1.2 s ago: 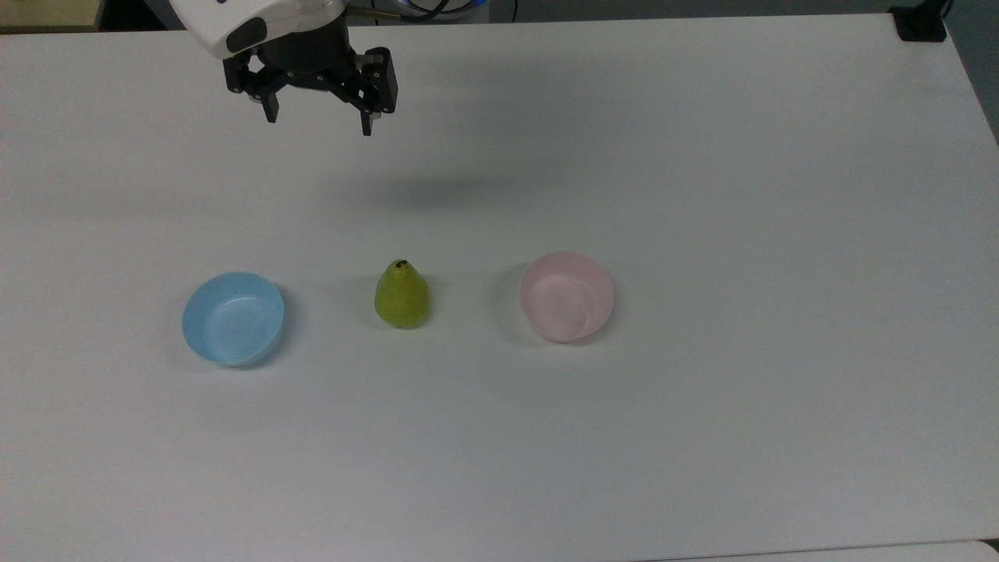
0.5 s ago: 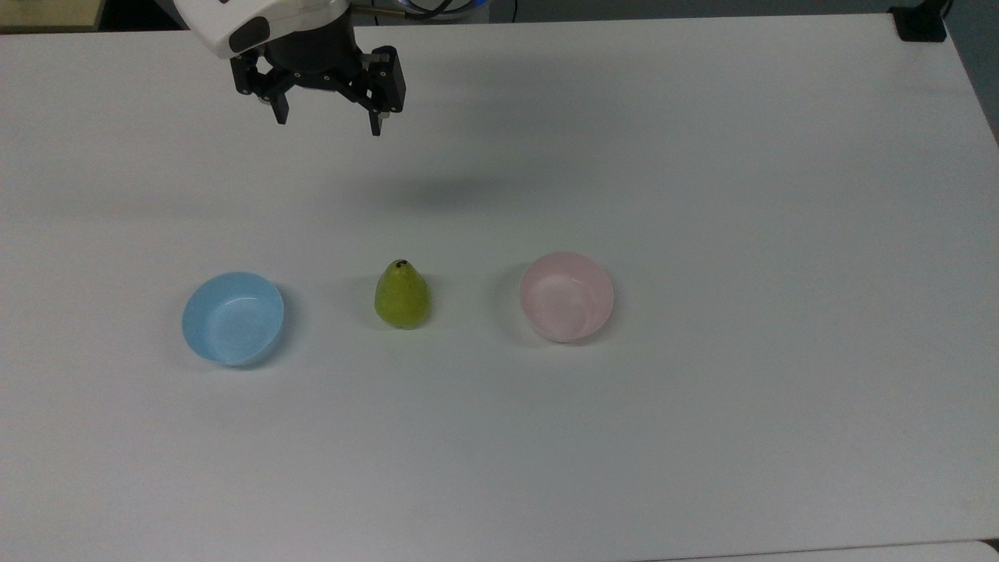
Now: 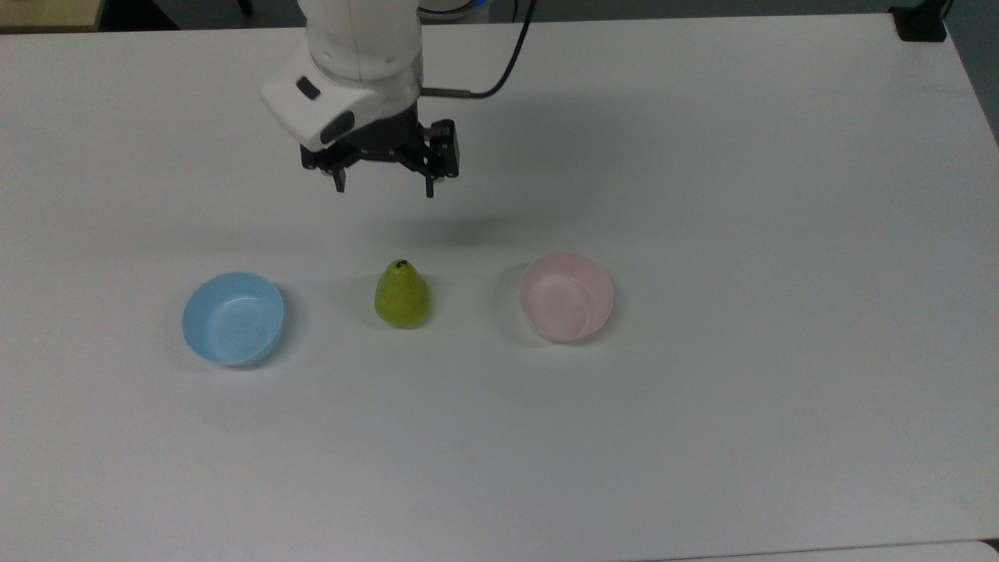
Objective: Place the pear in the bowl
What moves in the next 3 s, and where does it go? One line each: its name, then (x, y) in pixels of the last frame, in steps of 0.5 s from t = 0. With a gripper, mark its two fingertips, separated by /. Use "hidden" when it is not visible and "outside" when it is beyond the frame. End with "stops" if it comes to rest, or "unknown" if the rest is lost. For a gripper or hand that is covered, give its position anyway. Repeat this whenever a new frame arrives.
green pear: (403, 295) (403, 295) (390, 295) (415, 276) (473, 249) (574, 262) (562, 300)
gripper: (346, 187)/(426, 191) (365, 262)/(437, 265) (367, 288)/(415, 289) (351, 264)/(399, 266) (447, 241)/(497, 239) (553, 254)/(599, 251) (544, 285)/(595, 283)

